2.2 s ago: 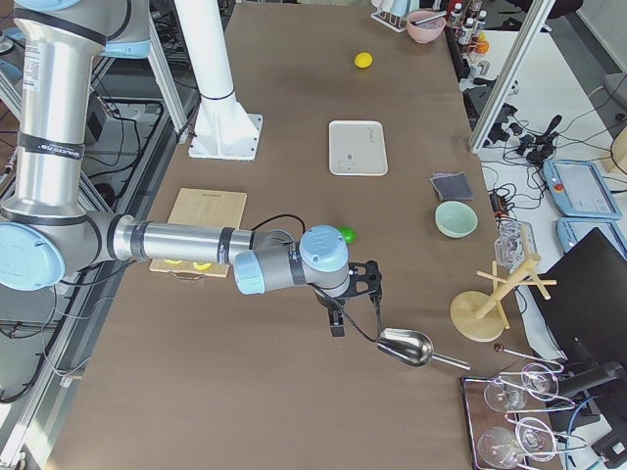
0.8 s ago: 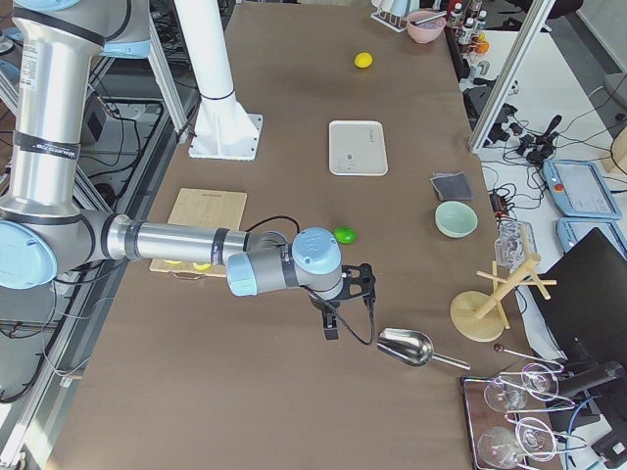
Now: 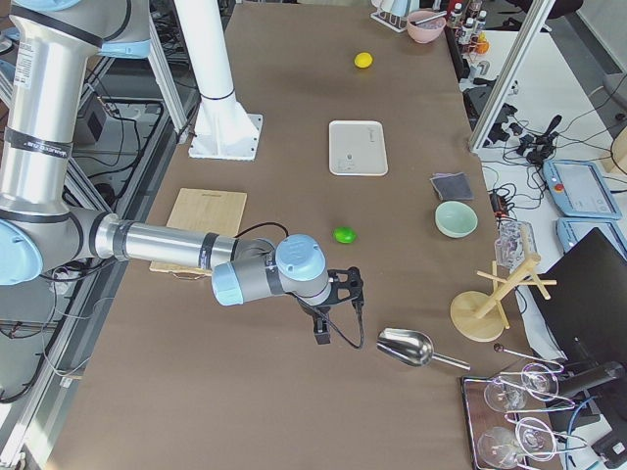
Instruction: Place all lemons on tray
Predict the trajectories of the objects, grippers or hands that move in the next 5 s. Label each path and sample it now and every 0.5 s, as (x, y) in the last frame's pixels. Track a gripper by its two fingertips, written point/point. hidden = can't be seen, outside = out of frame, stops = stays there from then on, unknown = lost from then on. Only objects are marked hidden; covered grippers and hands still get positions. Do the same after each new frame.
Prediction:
green lime: (344, 235) hidden hidden hidden (344, 235) (345, 232) (346, 226) (347, 219) (350, 188) (352, 156) (353, 151)
left gripper: (324, 343)/(321, 335) (332, 318)/(330, 310) (341, 293)/(339, 285) (347, 270)/(346, 262) (347, 252)/(346, 242) (347, 241)/(346, 230) (347, 234)/(346, 224) (347, 226)/(347, 216) (348, 194)/(349, 185) (350, 162)/(351, 154) (350, 156)/(352, 149)
right gripper: outside outside outside outside outside outside outside (361, 26)/(360, 23) (365, 39)/(364, 36) (370, 52)/(369, 48) (368, 58)/(366, 54)

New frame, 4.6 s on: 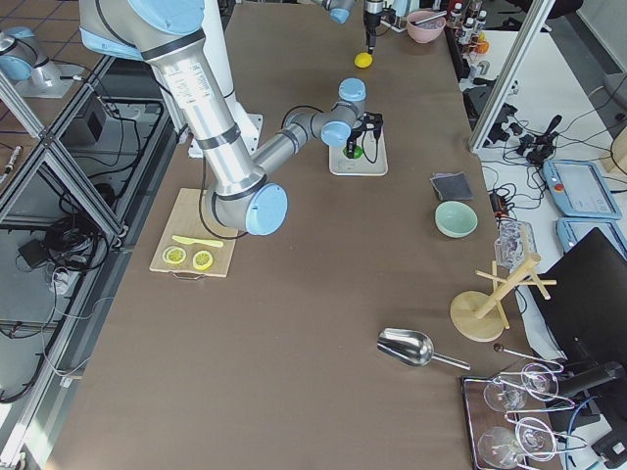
yellow lemon: (363, 60) (363, 60) (363, 61) (365, 64) (370, 72) (366, 93) (362, 108) (359, 120) (357, 129) stops
left gripper: (350, 158)/(352, 150) (350, 156)/(352, 148) (351, 157)/(352, 149) (354, 161)/(355, 152) (365, 172)/(365, 164) (368, 189)/(368, 182) (365, 201)/(365, 194) (361, 212)/(361, 205) (359, 226)/(359, 219) (363, 256)/(363, 249) (362, 288)/(362, 280)
right gripper: (370, 54)/(369, 50) (368, 59)/(366, 55) (367, 62)/(364, 58) (368, 67)/(365, 62) (373, 75)/(370, 70) (370, 96)/(366, 91) (366, 109)/(362, 104) (362, 118)/(358, 114) (360, 116)/(356, 112) (360, 75)/(359, 71) outside

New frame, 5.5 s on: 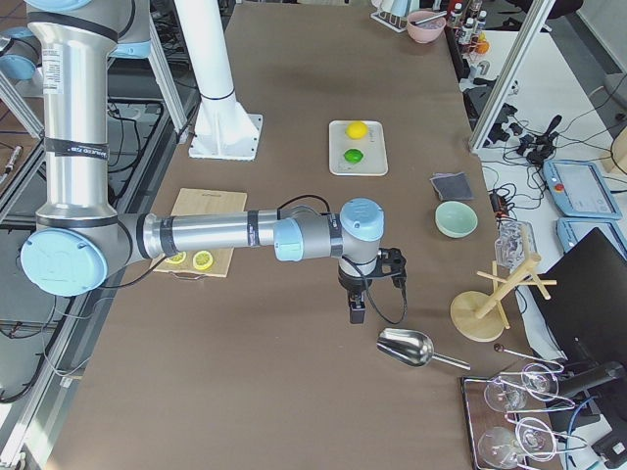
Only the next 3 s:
left gripper: (357, 323)/(357, 315) (351, 328)/(351, 320) (348, 331)/(348, 323) (347, 332)/(347, 324) (345, 335)/(345, 327) (343, 337)/(343, 329) (342, 339)/(342, 331)

